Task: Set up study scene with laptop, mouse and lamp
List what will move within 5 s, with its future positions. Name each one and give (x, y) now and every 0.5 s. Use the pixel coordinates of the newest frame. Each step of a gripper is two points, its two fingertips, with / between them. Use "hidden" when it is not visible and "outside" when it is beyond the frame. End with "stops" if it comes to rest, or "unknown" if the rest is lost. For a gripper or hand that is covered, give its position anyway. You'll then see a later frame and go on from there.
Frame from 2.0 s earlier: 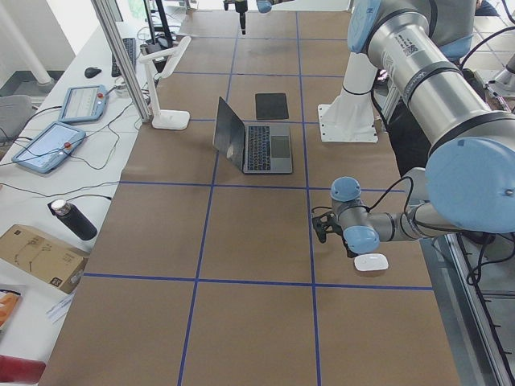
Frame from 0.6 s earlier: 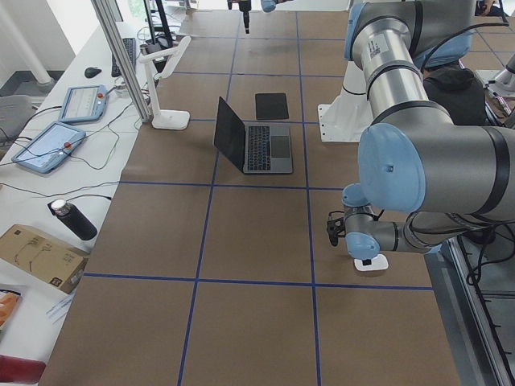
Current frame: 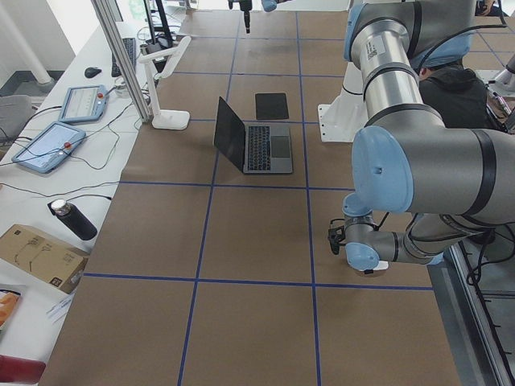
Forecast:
robot's left gripper: (367, 271)/(362, 249) (372, 267)/(367, 246) (374, 269)/(368, 247) (373, 274)/(368, 252) (374, 274)/(369, 252) (374, 272)/(370, 252) (374, 270)/(370, 254) (374, 269)/(370, 254) (374, 255)/(371, 240) (373, 230)/(369, 215) (365, 223)/(360, 208)

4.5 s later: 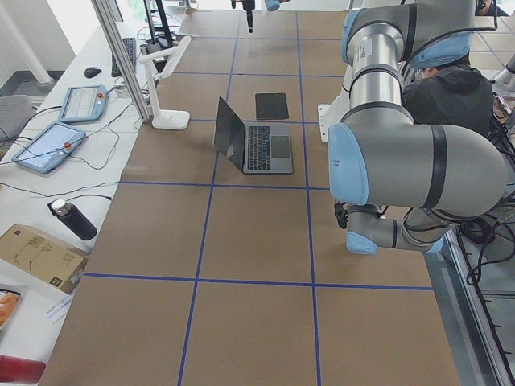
white computer mouse: hidden hidden hidden (314, 196) (294, 179) (287, 148) (282, 121) (279, 104) (274, 99) (273, 101) (271, 103)
robot's left gripper: (373, 231)/(369, 216) (365, 223)/(360, 208) (345, 217)/(341, 202) (316, 202)/(312, 189) (296, 186)/(292, 174) (285, 154)/(282, 143) (284, 126)/(281, 117) (282, 110)/(278, 101) (276, 104)/(273, 96) (272, 106)/(269, 98) (274, 109)/(271, 101)

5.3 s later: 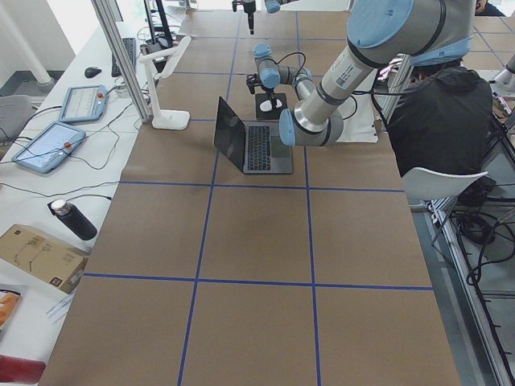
robot's left gripper: (274, 109)/(271, 101) (274, 109)/(269, 97) (269, 111)/(266, 98) (259, 135)/(260, 120) (247, 172)/(252, 156) (216, 235)/(227, 214) (215, 278)/(228, 253) (222, 294)/(232, 267) (222, 287)/(230, 259) stops
robot's right gripper: (253, 35)/(253, 28) (252, 34)/(252, 26) (249, 29)/(250, 22) (248, 27)/(249, 19) (249, 20)/(251, 13) (257, 15)/(259, 8) (260, 13)/(263, 7) stops

